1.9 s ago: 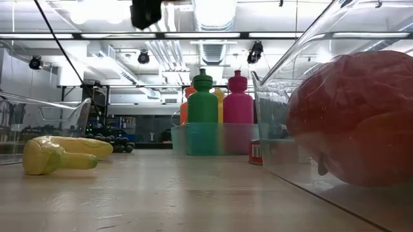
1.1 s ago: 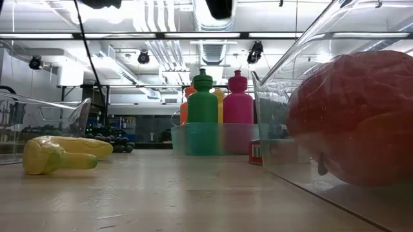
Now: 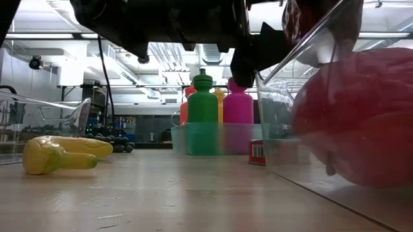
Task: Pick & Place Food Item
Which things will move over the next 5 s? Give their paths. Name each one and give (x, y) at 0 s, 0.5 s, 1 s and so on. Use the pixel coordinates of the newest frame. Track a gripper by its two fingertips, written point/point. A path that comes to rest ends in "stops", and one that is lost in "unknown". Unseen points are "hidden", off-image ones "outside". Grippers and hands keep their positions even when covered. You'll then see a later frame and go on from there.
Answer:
brown toy cake: (321, 26) (324, 137) stops
large red toy food: (369, 117) (398, 108) stops
robot's left gripper: (328, 40)/outside (323, 53)/outside (306, 34)/outside (189, 33)/outside (111, 48)/(115, 17) (114, 77)/(129, 62) (103, 113)/(132, 102) (110, 137)/(141, 133) (99, 140)/(130, 140) (103, 147)/(126, 148) (115, 148)/(125, 148)

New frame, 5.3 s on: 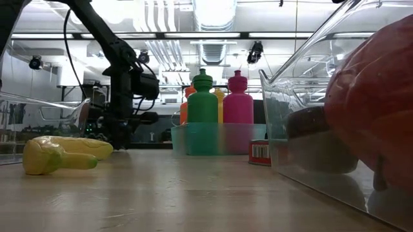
dark grape bunch: (107, 139) (118, 131) (123, 107) (120, 60) (126, 20) (166, 5) (208, 13) (255, 8) (308, 0) (362, 6) (371, 24)
robot's left gripper: (118, 148)/(126, 148) (126, 139)/(133, 137) (133, 104)/(140, 101) (130, 53)/(135, 47) (141, 5)/outside outside outside outside outside outside (398, 1)/outside

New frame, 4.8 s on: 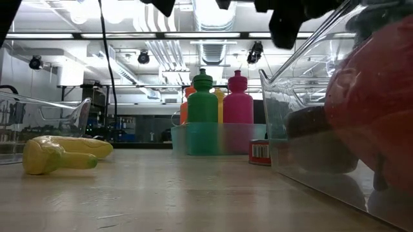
dark grape bunch: (378, 16) (362, 32) (348, 33) (334, 38) (324, 41) (315, 43) (313, 46) (322, 48) (326, 49) stops
robot's left gripper: outside (386, 22)/outside (378, 32)/outside (357, 39)/outside (347, 11)/outside (325, 10)/outside (314, 7)/outside outside outside (239, 33)/outside (203, 38)/outside

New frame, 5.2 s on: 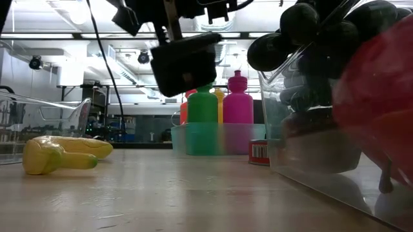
brown toy cake: (321, 140) (321, 140) (321, 140) (322, 140) (324, 140) (331, 141) (340, 142) (343, 142) stops
dark grape bunch: (326, 50) (326, 50) (326, 50) (327, 49) (331, 47) (346, 45) (356, 48) (353, 49) stops
clear plastic bin: (348, 116) (348, 116) (348, 116) (348, 116) (350, 116) (354, 116) (358, 116) stops
large red toy food: (401, 106) (401, 106) (401, 106) (401, 106) (402, 106) (406, 106) stops
robot's left gripper: (216, 40)/outside (246, 65)/outside (266, 91)/outside (286, 73)/outside (304, 87)/outside (334, 11)/outside outside outside outside (266, 54)/outside (326, 73)/outside

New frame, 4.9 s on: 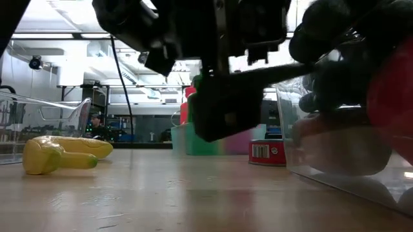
brown toy cake: (343, 142) (348, 142) (348, 142) (348, 142) (348, 142) (352, 142) (357, 141) stops
dark grape bunch: (352, 50) (355, 50) (355, 47) (356, 47) (358, 46) (363, 46) (367, 47) (367, 47) (367, 47) (366, 48) (362, 49)
clear plastic bin: (359, 116) (363, 116) (363, 116) (363, 116) (363, 116) (366, 116) stops
robot's left gripper: (310, 68)/outside (347, 56)/outside (347, 28)/outside (348, 8)/outside outside outside outside outside outside outside outside

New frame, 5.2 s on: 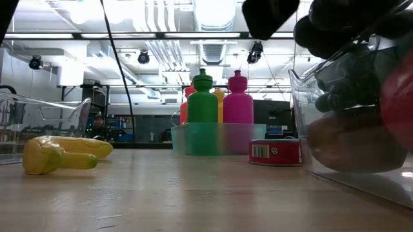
dark grape bunch: (360, 50) (360, 50) (360, 50) (360, 50) (360, 50) (360, 50) (360, 49) (362, 48) (367, 47) (380, 41) (390, 23)
robot's left gripper: outside outside (283, 64)/outside (289, 87)/outside (316, 66)/outside (363, 77)/outside (378, 26)/outside outside outside outside outside

